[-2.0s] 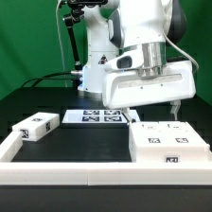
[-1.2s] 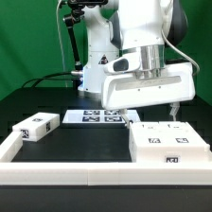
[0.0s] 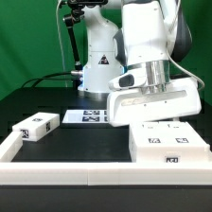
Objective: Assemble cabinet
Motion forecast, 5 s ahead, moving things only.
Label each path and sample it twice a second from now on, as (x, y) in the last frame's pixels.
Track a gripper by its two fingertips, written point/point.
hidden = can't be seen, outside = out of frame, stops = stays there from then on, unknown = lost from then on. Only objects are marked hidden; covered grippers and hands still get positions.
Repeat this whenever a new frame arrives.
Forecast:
white cabinet body with doors: (168, 145) (166, 145) (163, 141) (161, 134) (162, 130) (163, 129) (163, 129) (164, 130) (165, 133) stops
gripper: (146, 144)/(169, 140) (155, 142)/(156, 142) (155, 137)/(155, 137) (147, 111)/(147, 111) (151, 101)/(151, 101) (152, 95)/(152, 95) (155, 92)/(155, 92) (157, 87)/(157, 87) (160, 85)/(160, 85) (147, 87)/(167, 85) (79, 97)/(114, 94)

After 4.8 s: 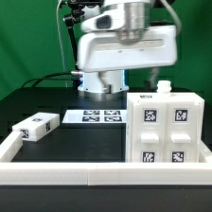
white rectangular cabinet top: (37, 126) (37, 126) (37, 126) (37, 126) (37, 126) (37, 126) (37, 126) (36, 126) (56, 111) (81, 93) (104, 81)
gripper: (110, 94)/(143, 90) (61, 97)/(97, 94) (44, 96)/(82, 94) (23, 99)/(59, 98) (21, 101)/(56, 99) (18, 111)/(51, 110) (17, 124)/(50, 125) (20, 127)/(49, 128) (24, 127)/(47, 127) (57, 99)/(83, 98) (104, 77)/(131, 77)

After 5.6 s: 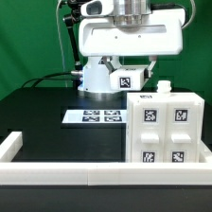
white cabinet body with doors: (164, 132) (164, 132) (164, 132) (164, 132) (165, 132) (167, 132) (170, 131) (170, 132) stops
white rectangular cabinet top: (130, 77) (134, 65) (146, 60) (156, 64) (163, 71) (170, 76) (176, 79) (176, 82) (173, 84) (171, 84) (169, 85)
gripper: (116, 78)/(144, 78) (118, 66)/(148, 65) (123, 62)/(155, 62) (138, 64)/(172, 64) (143, 74)/(176, 73) (152, 74)/(186, 73) (155, 78)/(188, 77) (153, 85)/(186, 84) (153, 85)/(186, 84) (153, 85)/(187, 84) (153, 84)/(188, 85)

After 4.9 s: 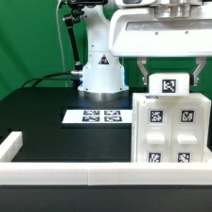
white rectangular cabinet top: (169, 84) (170, 85) (174, 84) (174, 85) (173, 85) stops
gripper: (153, 84)/(187, 85) (156, 84)/(187, 86) (162, 84)/(186, 86) (168, 84)/(179, 87) (175, 84)/(170, 89) (180, 84)/(173, 90) (182, 72)/(176, 77) (182, 70)/(178, 74) (169, 66)/(203, 64) (159, 68)/(207, 63) (159, 69)/(207, 63)

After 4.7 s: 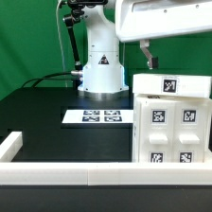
gripper: (158, 67)/(210, 62) (159, 69)/(203, 63) (165, 72)/(189, 66) (166, 81)/(182, 75) (159, 90)/(176, 84) (160, 89)/(173, 85) (153, 89)/(180, 86) (152, 89)/(185, 86) (153, 89)/(188, 86) (163, 88)/(191, 86) (169, 88)/(186, 87)

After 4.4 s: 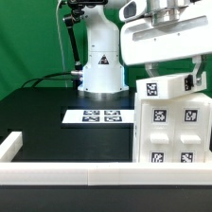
gripper: (161, 88)/(191, 86) (168, 88)/(187, 87) (173, 88)/(179, 88) (177, 88)/(175, 90) (178, 80)/(179, 80) (181, 70)/(182, 67) (171, 71)/(199, 63) (164, 71)/(210, 61) (159, 70)/(210, 62) (156, 74)/(198, 68) (160, 77)/(184, 74)

